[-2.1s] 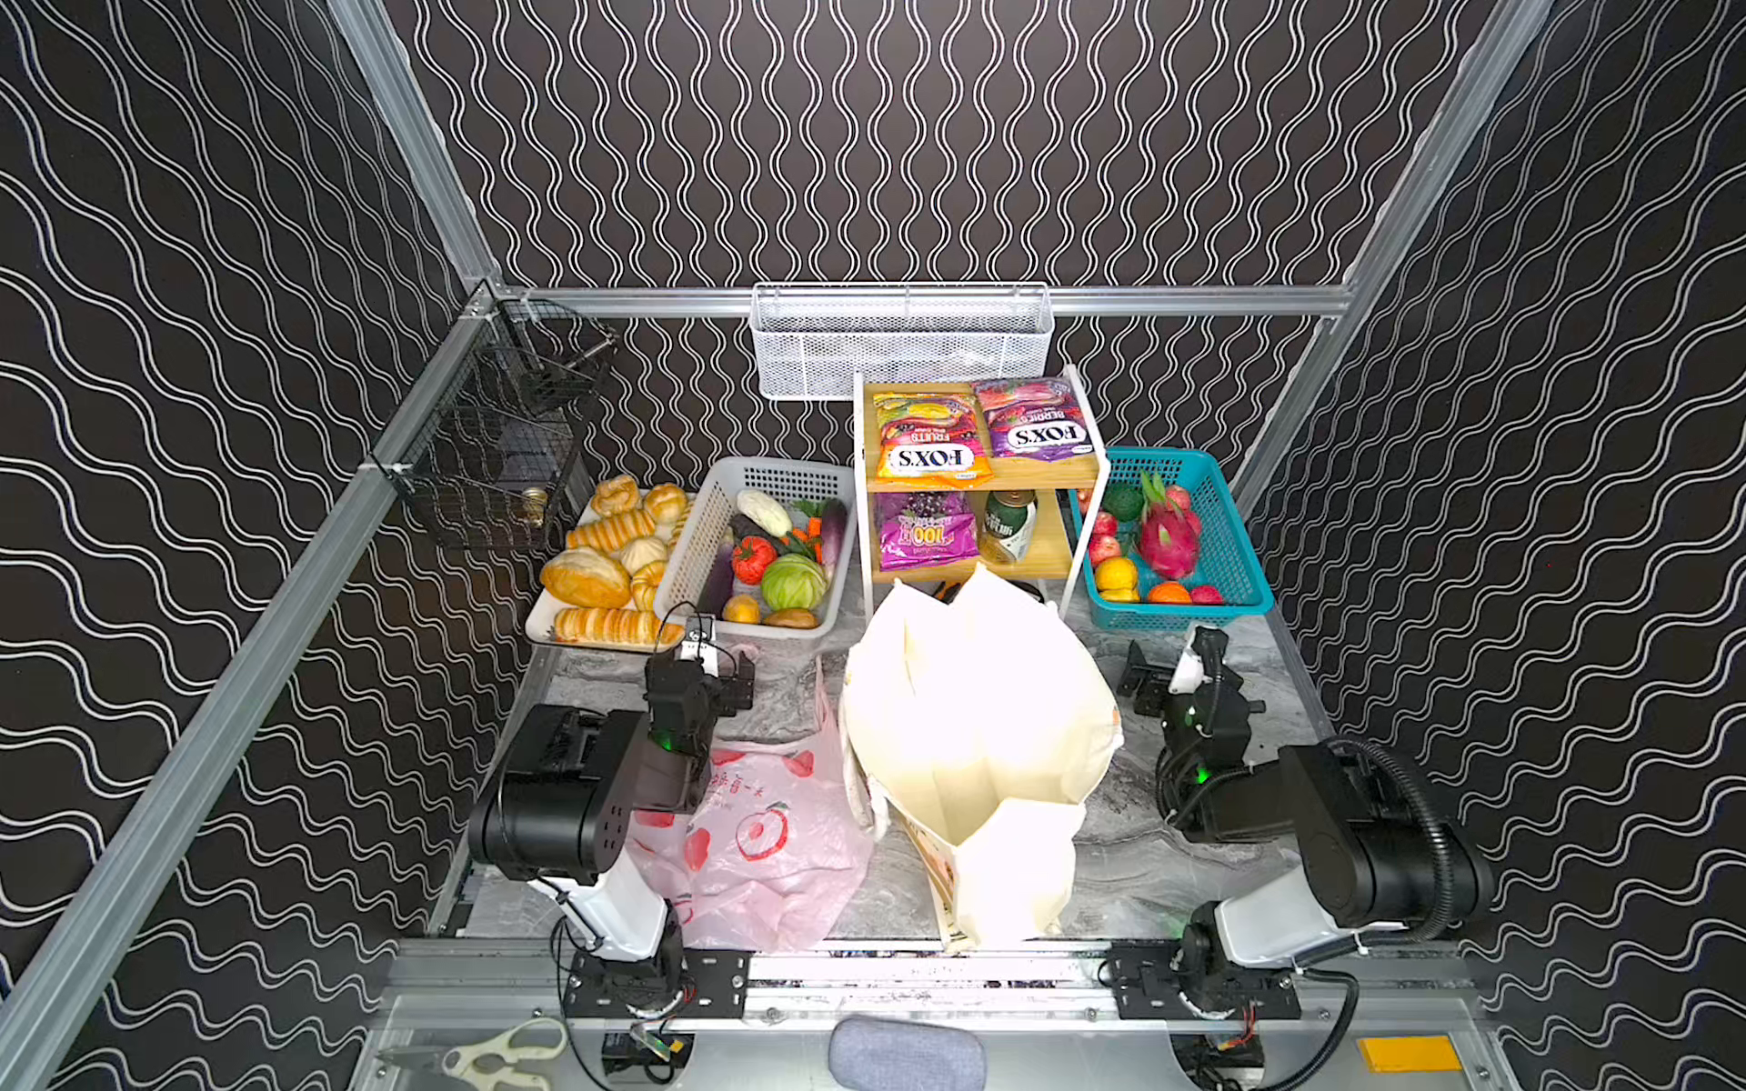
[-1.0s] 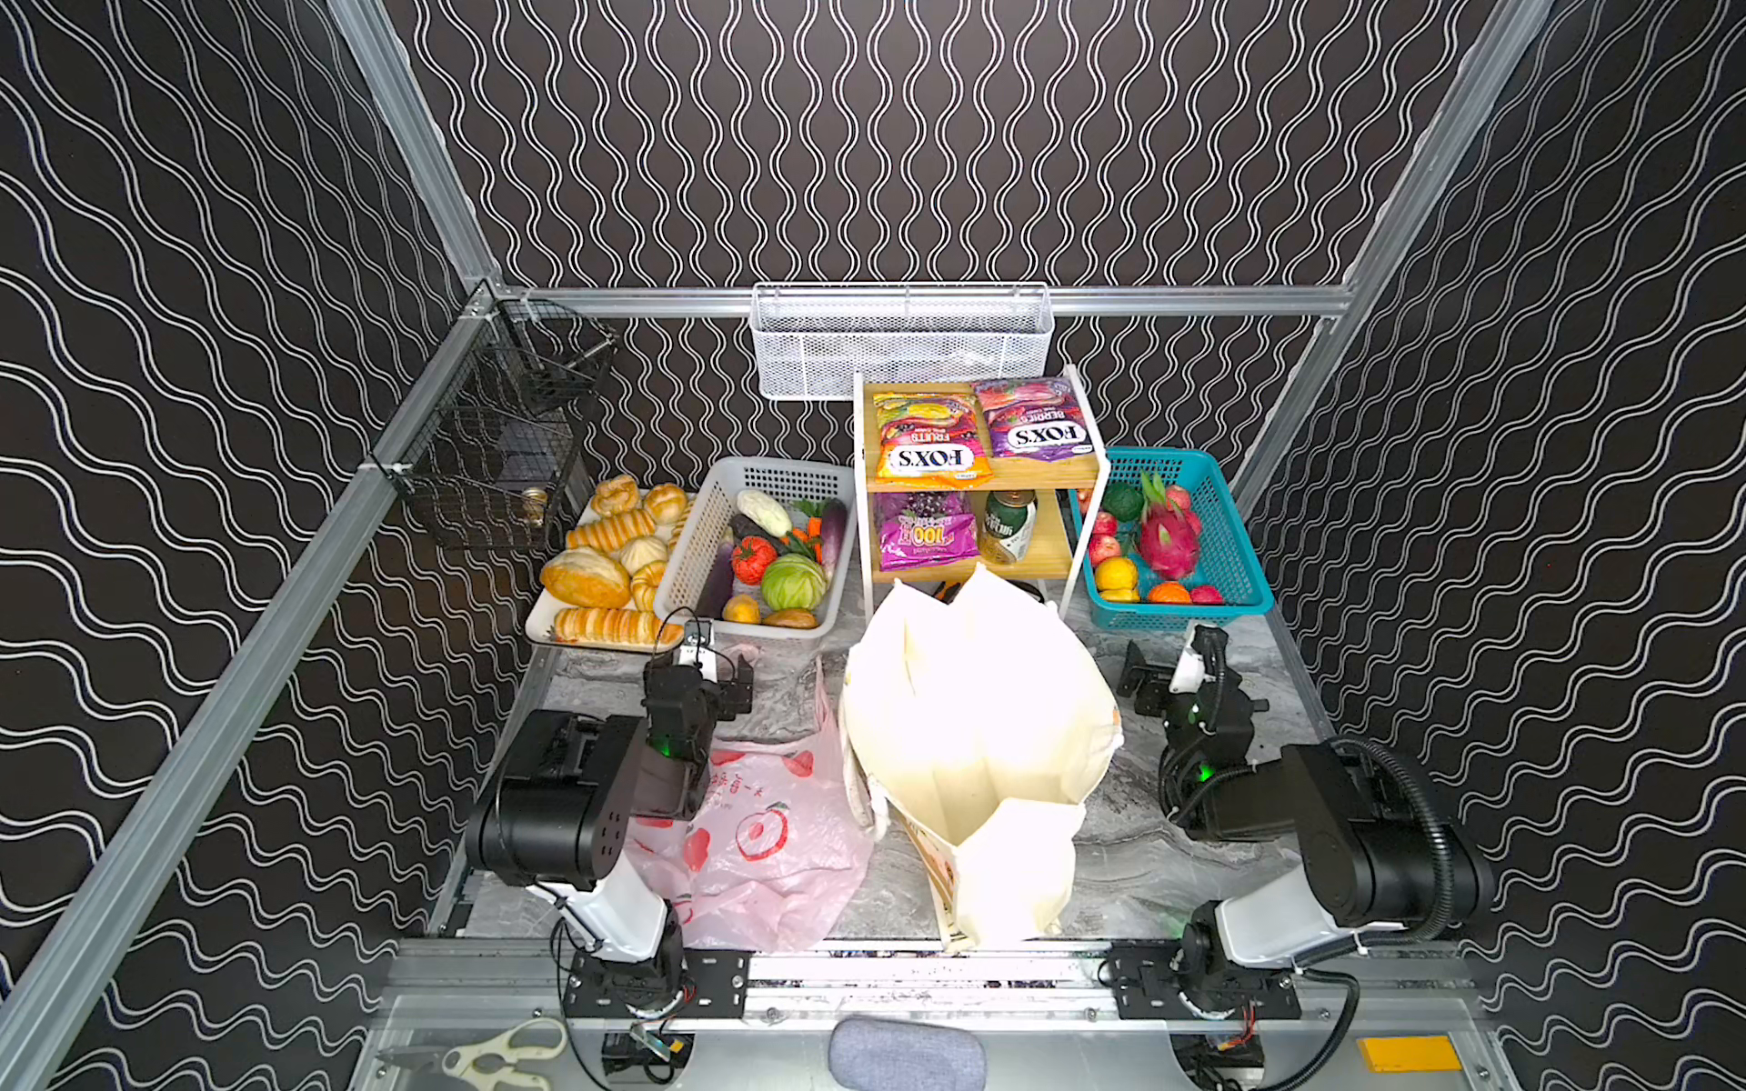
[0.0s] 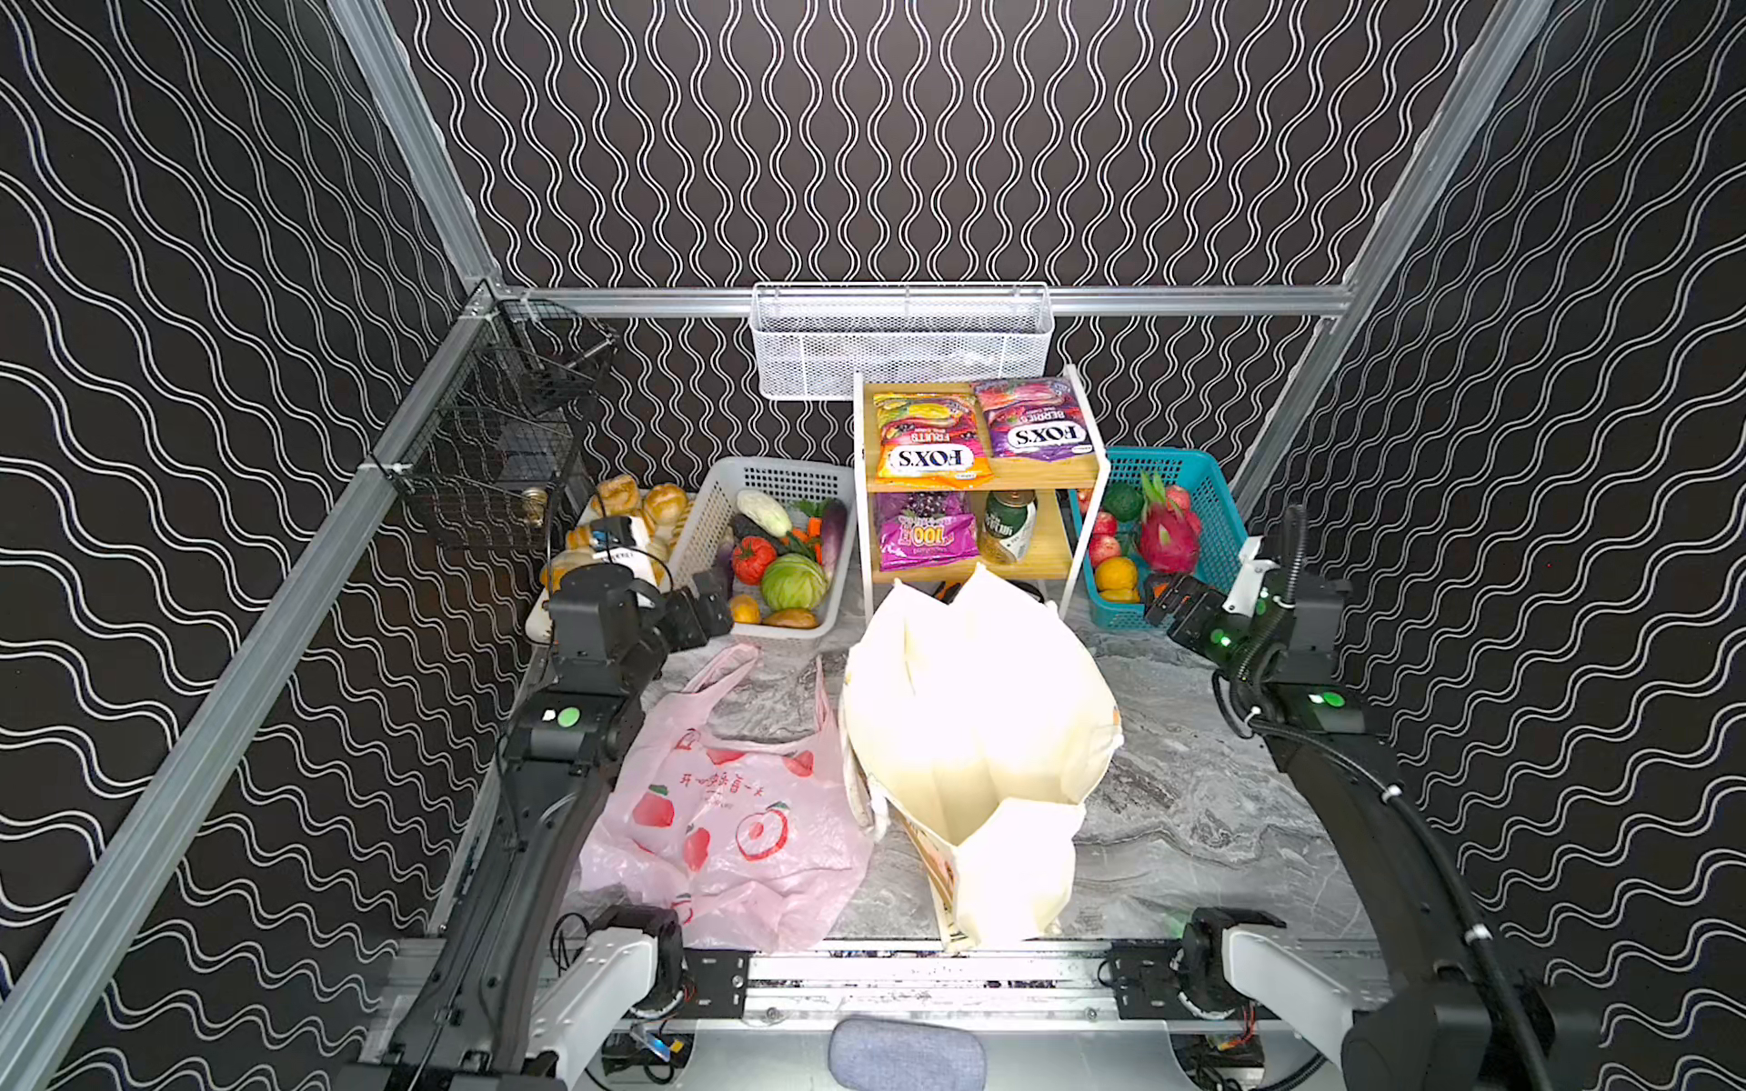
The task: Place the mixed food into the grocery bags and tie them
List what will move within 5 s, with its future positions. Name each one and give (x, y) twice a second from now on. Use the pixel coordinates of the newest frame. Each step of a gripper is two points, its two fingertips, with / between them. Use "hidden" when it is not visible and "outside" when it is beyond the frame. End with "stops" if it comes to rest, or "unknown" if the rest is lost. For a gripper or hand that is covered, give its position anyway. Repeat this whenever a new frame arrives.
cream canvas tote bag: (982, 747) (982, 747) (995, 745) (1009, 742) (1073, 729) (1101, 709) (1110, 711) (1122, 715) stops
left gripper: (715, 586)/(723, 556) (786, 636)/(767, 592) (860, 669)/(848, 642) (936, 698)/(933, 687) (1025, 662)/(1025, 651) (1046, 637)/(1044, 626) (1053, 626)/(1051, 615) (1018, 634)/(1013, 601) (1002, 607)/(1018, 592) (1001, 558)/(1052, 582) (975, 545)/(1044, 561)
right gripper: (1149, 606)/(1168, 573) (1121, 606)/(1138, 570) (1092, 626)/(1099, 604) (1064, 649)/(1064, 641) (1141, 644)/(1144, 636) (1169, 631)/(1172, 620) (1137, 616)/(1139, 606) (1166, 616)/(1168, 606) stops

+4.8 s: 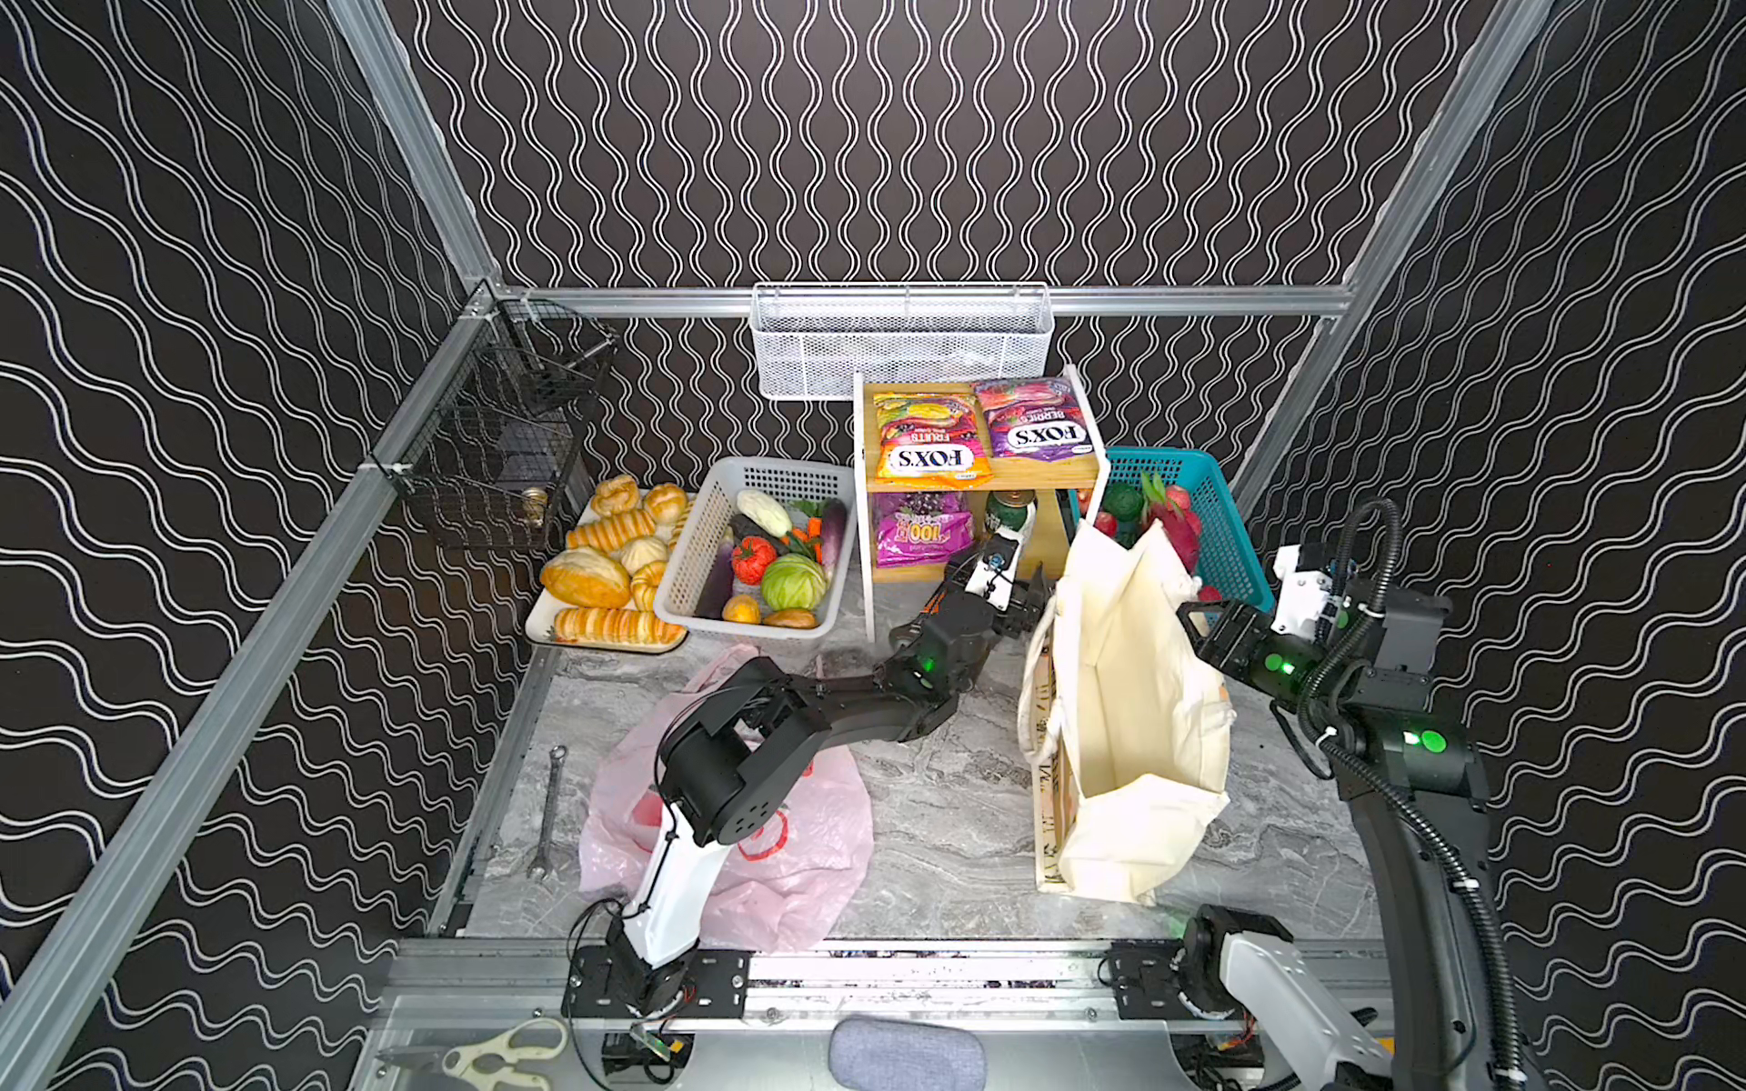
green and white drink can: (1007, 518) (1007, 518) (1007, 518) (1009, 523) (1009, 533) (1007, 541) (1000, 553) (977, 568) (988, 600) (1006, 634) (1011, 643)
left gripper: (977, 548)/(1045, 567) (971, 540)/(1042, 551) (977, 524)/(1039, 532) (985, 525)/(1037, 531) (984, 535)/(1036, 541) (983, 542)/(1035, 549) (975, 553)/(1027, 563) (953, 569)/(1002, 582) (963, 604)/(1005, 630) (981, 642)/(1009, 678) (985, 649)/(1009, 687)
right gripper: (1176, 616)/(1181, 606) (1176, 619)/(1181, 608) (1173, 625)/(1179, 614) (1171, 625)/(1177, 616) (1175, 625)/(1181, 616) (1181, 625)/(1187, 614) (1193, 620)/(1200, 603) (1185, 618)/(1179, 585) (1107, 619)/(1101, 585) (1023, 642)/(1027, 604) (999, 654)/(1016, 618)

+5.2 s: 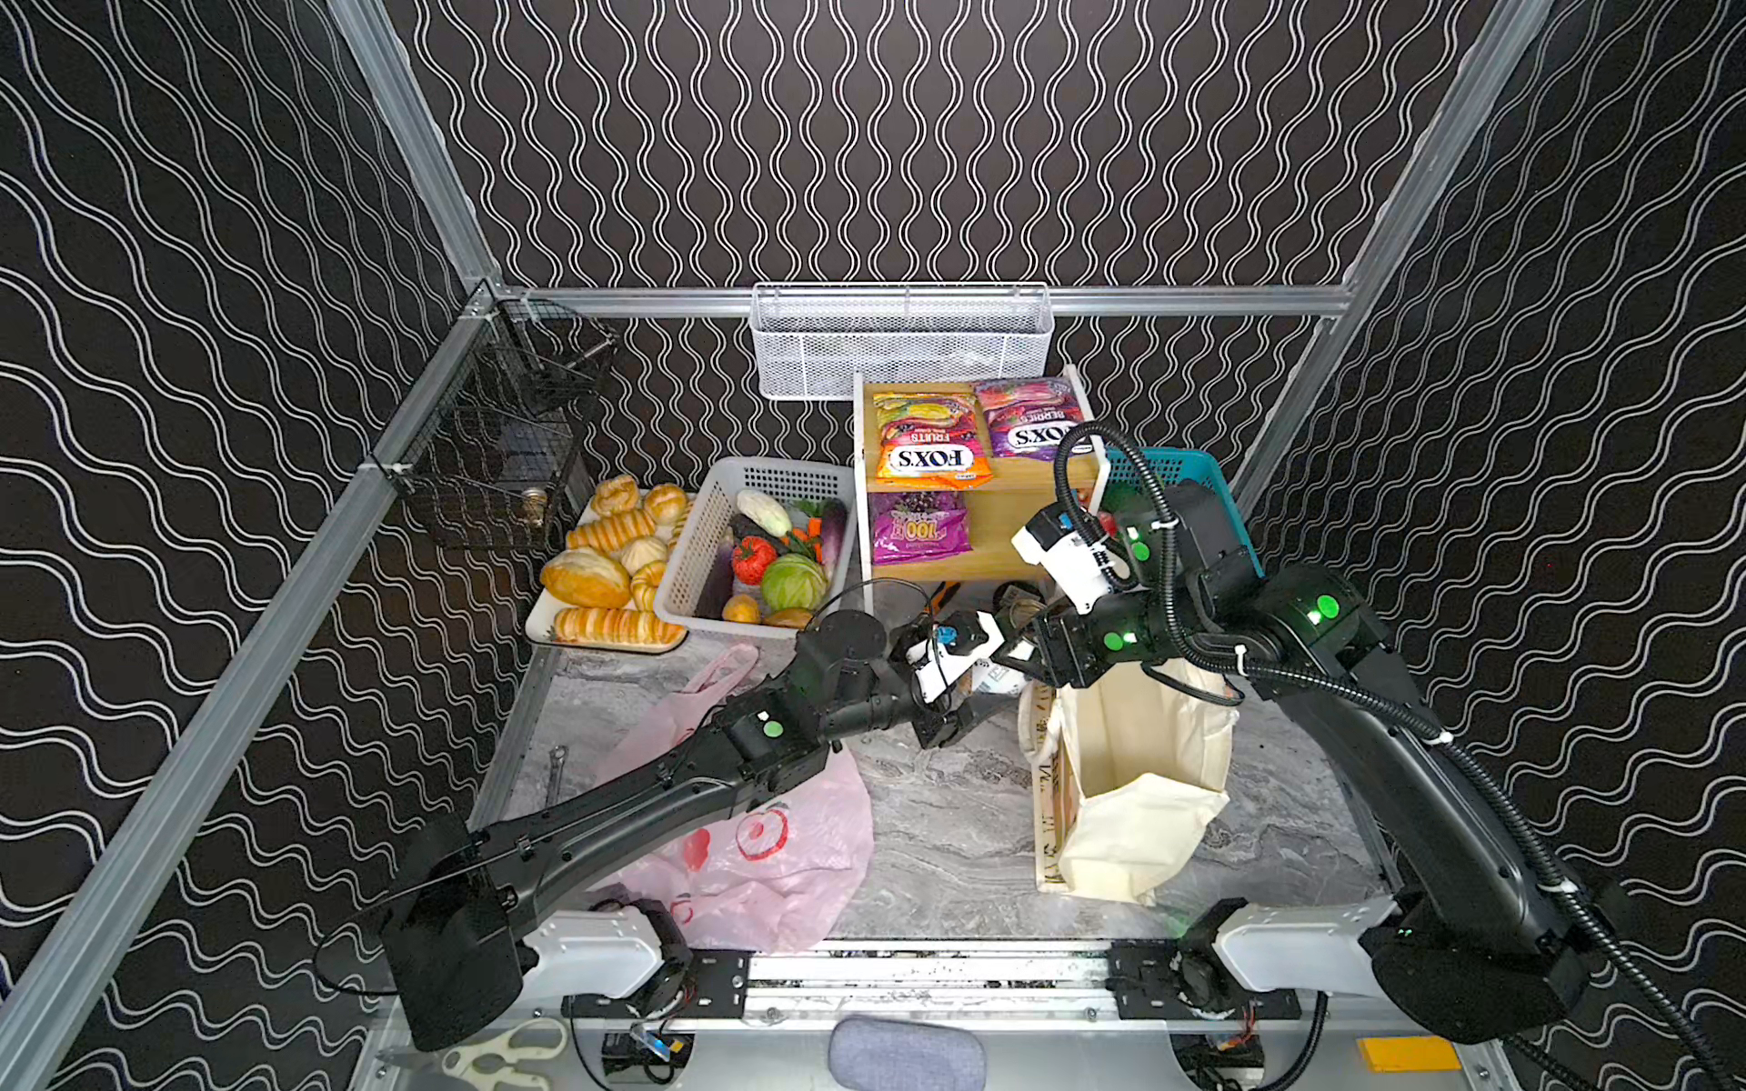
green and white drink can: (1012, 644) (1081, 621) (1154, 630) hidden hidden hidden hidden hidden hidden hidden hidden
left gripper: (985, 649)/(1009, 687) (994, 634)/(1026, 697) (1042, 630)/(1065, 673) (1055, 647)/(1068, 665) (1053, 652)/(1057, 660) stops
right gripper: (996, 657)/(1018, 622) (1066, 632)/(1076, 604) (1126, 649)/(1134, 617) (1084, 671)/(1093, 638) (1073, 689)/(1084, 656) (1069, 700)/(1083, 667) (1069, 703)/(1083, 666) (1069, 705)/(1083, 664) (1069, 700)/(1082, 657) (1071, 673)/(1080, 632) (1072, 643)/(1078, 607)

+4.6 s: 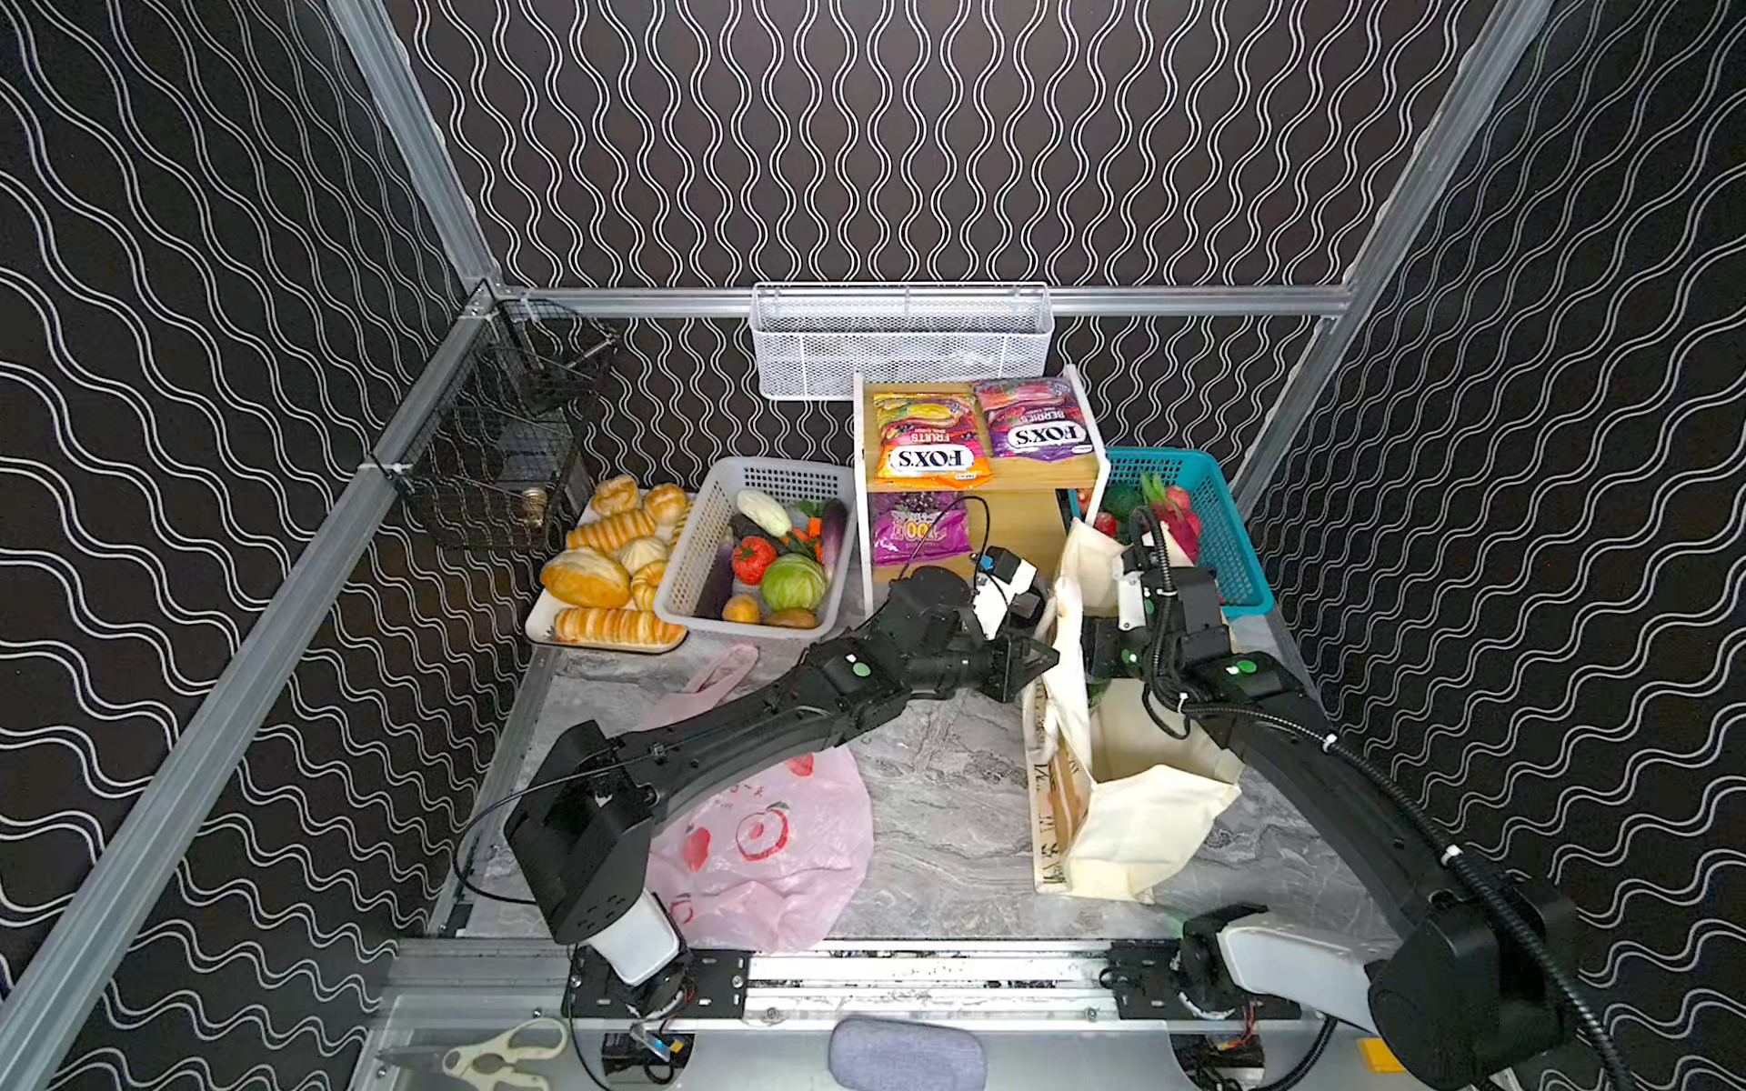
magenta candy packet: (919, 521) (919, 521) (919, 521) (919, 521) (919, 521) (919, 521) (919, 530) (921, 534) (923, 537) (924, 539) (940, 553)
left gripper: (1053, 652)/(1058, 660) (1050, 652)/(1053, 660) (985, 636)/(987, 627) (919, 620)/(922, 593) (925, 577)/(926, 552) (922, 565)/(919, 545) (915, 573)/(914, 561) (917, 576)/(917, 565) (922, 577)/(922, 565) (927, 578)/(927, 565) (936, 589)/(936, 576)
right gripper: (1072, 666)/(1080, 625) (1072, 636)/(1078, 600) (1049, 622)/(1047, 588) (1025, 608)/(1016, 575) (1051, 614)/(1042, 582) (1056, 627)/(1048, 597) (1054, 630)/(1045, 602) (1054, 630)/(1046, 603) (1056, 630)/(1048, 603) (1058, 630)/(1050, 603) (1108, 630)/(1106, 603)

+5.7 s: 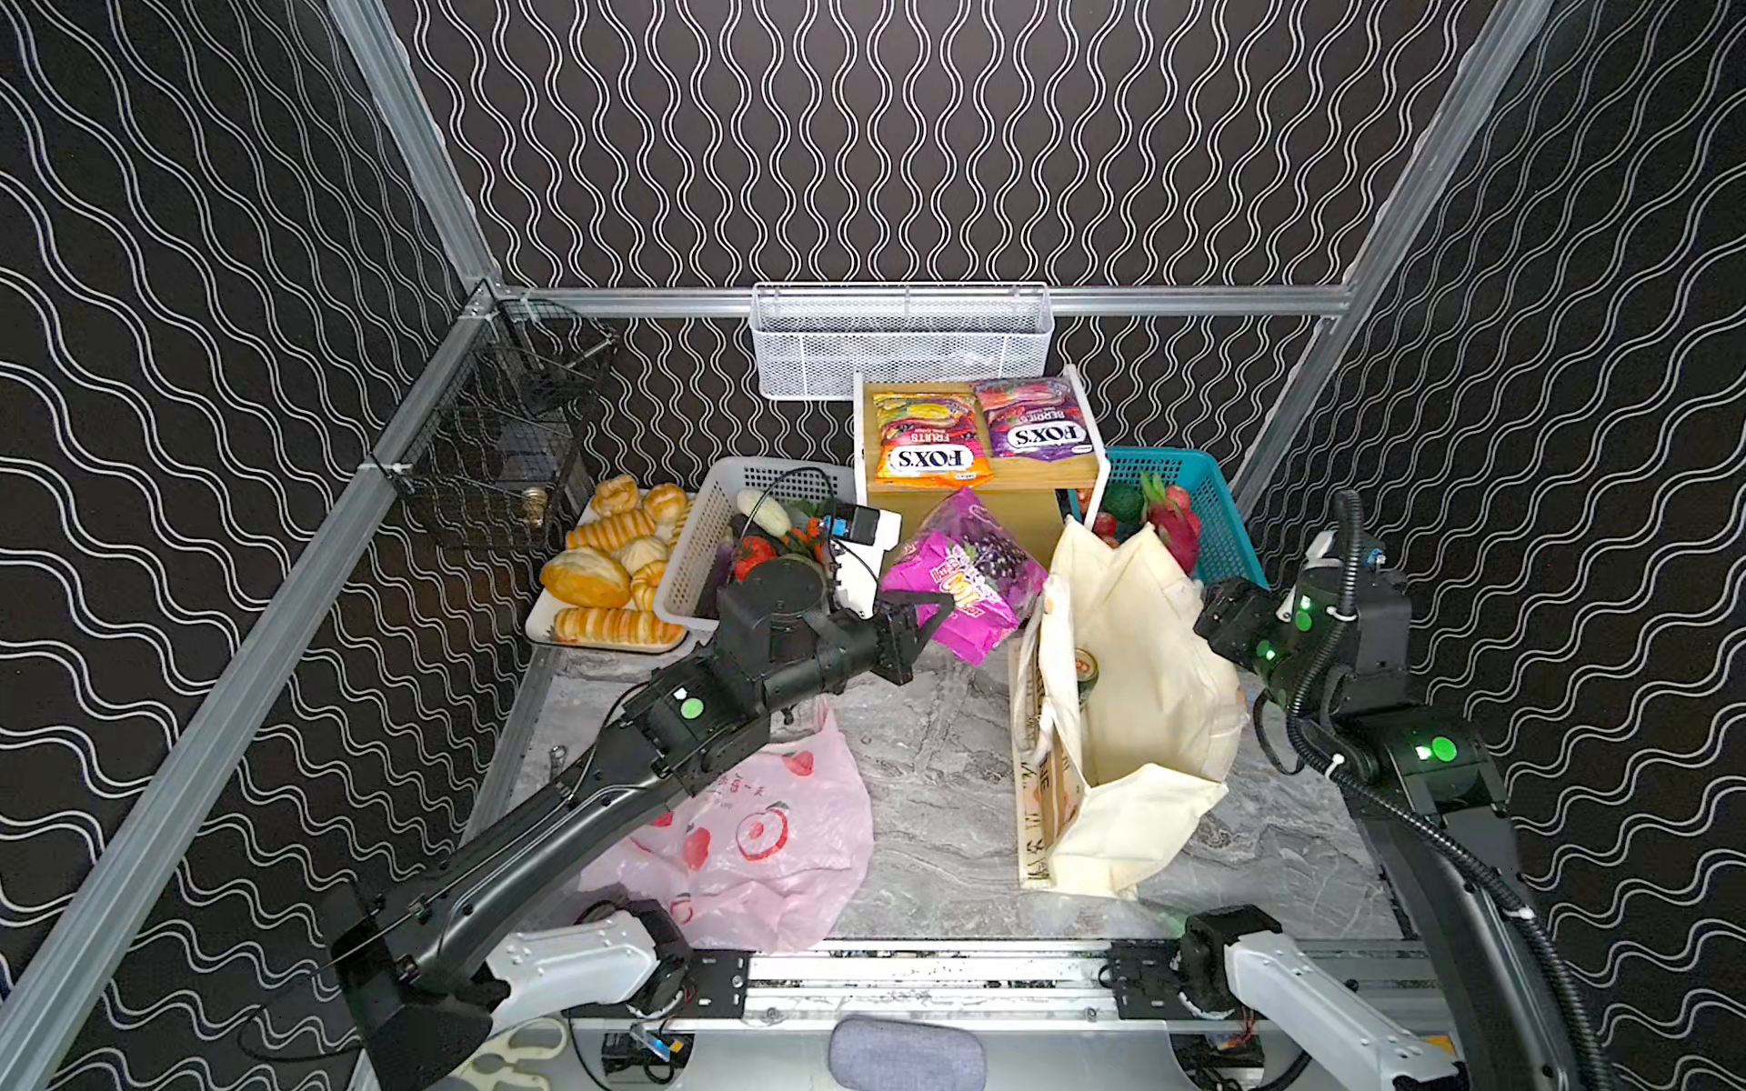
magenta candy packet: (966, 576) (1083, 652) (1113, 701) (1105, 742) (1096, 762) stops
orange Fox's candy packet: (927, 436) (927, 436) (927, 436) (927, 436) (927, 436) (927, 436) (927, 436) (927, 436) (927, 436) (927, 439) (964, 452)
left gripper: (952, 608)/(952, 597) (1058, 663)/(1058, 652) (1102, 701)/(1105, 690) (1102, 754)/(1113, 743) (1100, 778)/(1125, 754) (1062, 718)/(1090, 693) (916, 543)/(924, 515) (819, 515)/(824, 485) (805, 515)/(813, 485) (802, 518)/(810, 488) (804, 536)/(812, 506)
right gripper: (1195, 630)/(1203, 603) (1190, 652)/(1192, 636) (1187, 652)/(1190, 641) (1183, 650)/(1186, 639) (1181, 650)/(1184, 639) (1181, 634)/(1184, 616) (1164, 576)/(1157, 541) (1034, 480)/(1020, 453) (979, 464)/(971, 442) (960, 458)/(960, 450) (981, 451)/(981, 443)

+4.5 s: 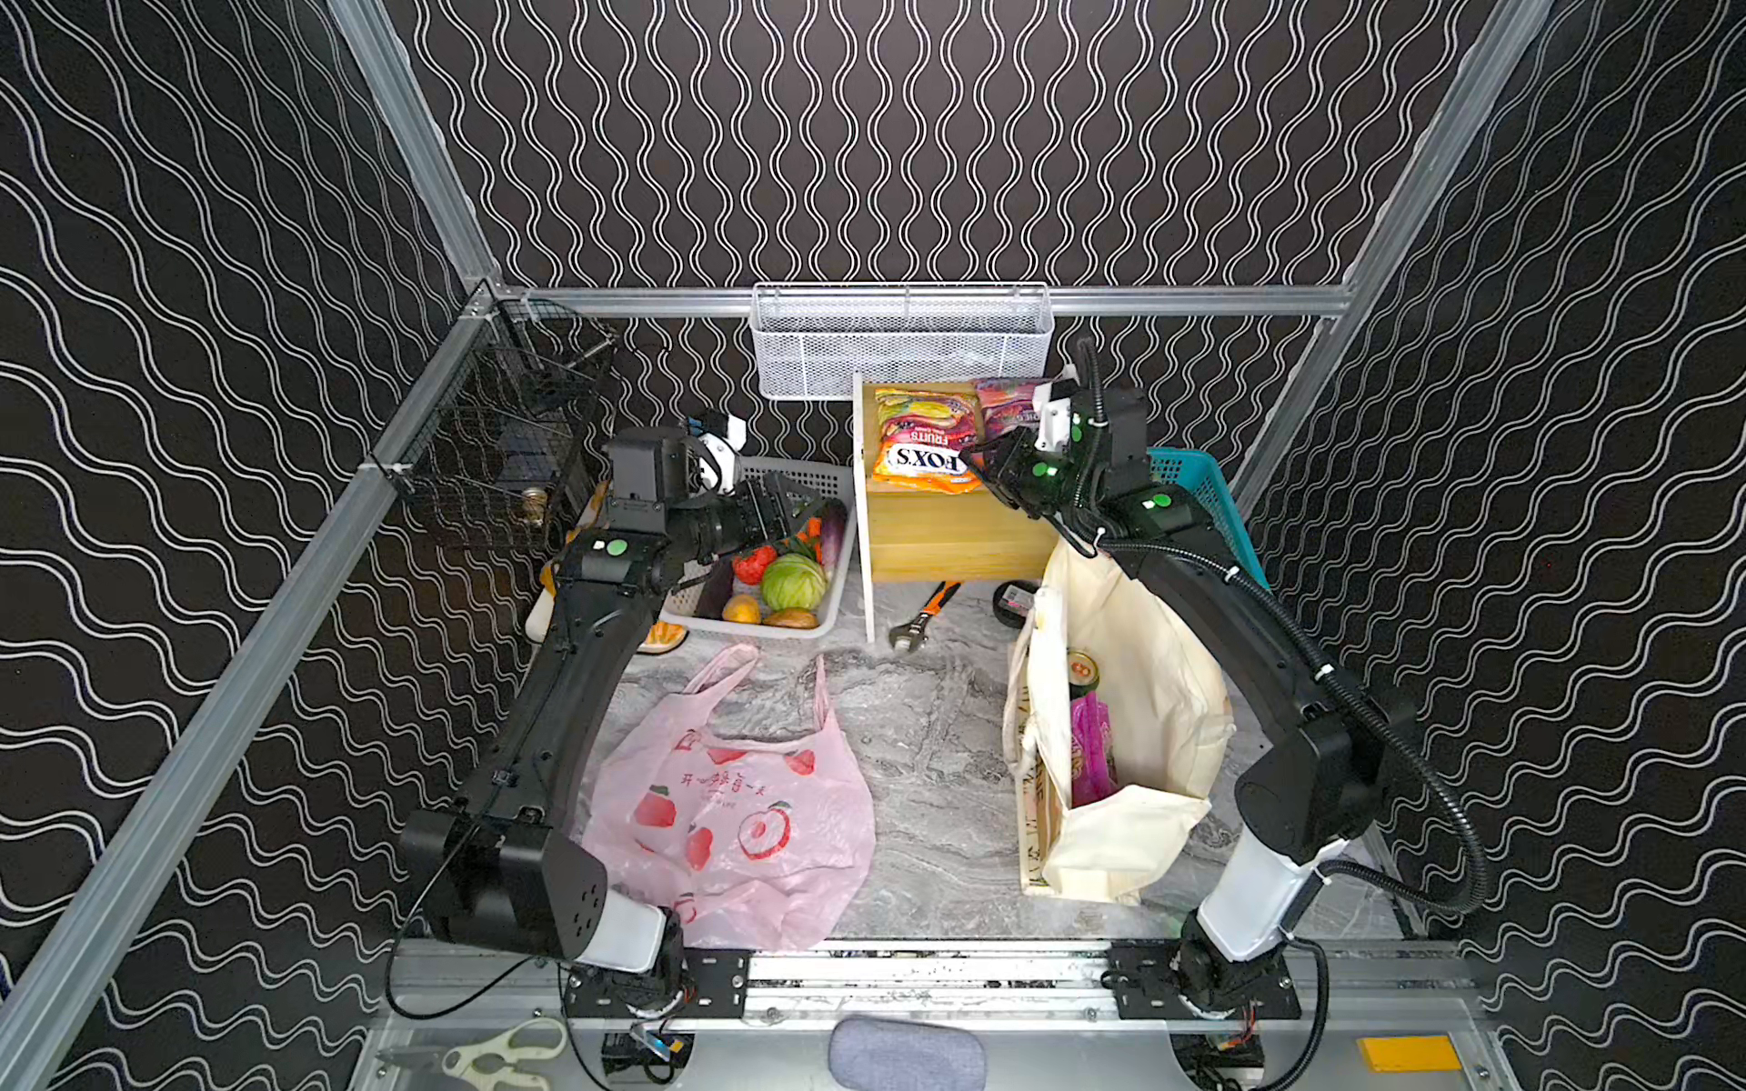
cream canvas tote bag: (1116, 717) (1116, 717) (1116, 717) (1112, 717) (1089, 712) (1093, 715) (1102, 712) (1104, 709) (1122, 712) (1173, 718) (1214, 723)
green and white drink can: (1078, 679) (1078, 679) (1078, 679) (1077, 679) (1072, 676) hidden (1072, 680) (1072, 682) (1093, 686) (1143, 697) (1184, 706)
magenta candy packet: (1088, 750) (1088, 750) (1088, 750) (1088, 750) (1083, 750) (1088, 750) (1100, 748) (1105, 745) (1123, 748) (1167, 757) (1203, 764)
orange Fox's candy packet: (927, 439) (964, 452) (1052, 503) (1098, 653) (1084, 699) (1075, 706) (1070, 738) (1057, 741) (1080, 740) (1139, 762) (1187, 780)
left gripper: (802, 518)/(810, 488) (804, 536)/(812, 506) (814, 556)/(818, 524) (936, 631)/(938, 603) (1026, 671)/(1026, 660) (1029, 670)/(1029, 662) (1034, 663)/(1034, 655) (1039, 660)/(1039, 652) (1067, 667)/(1067, 658) (1135, 684)/(1135, 674) (1190, 698)/(1190, 687)
right gripper: (960, 458)/(960, 450) (981, 451)/(981, 443) (1069, 484)/(1069, 476) (1107, 631)/(1107, 623) (1098, 676)/(1098, 665) (1084, 678)/(1085, 664) (1108, 690)/(1108, 660) (1162, 663)/(1161, 639) (1194, 669)/(1200, 656) (1248, 666)/(1253, 652) (1290, 663)/(1296, 649)

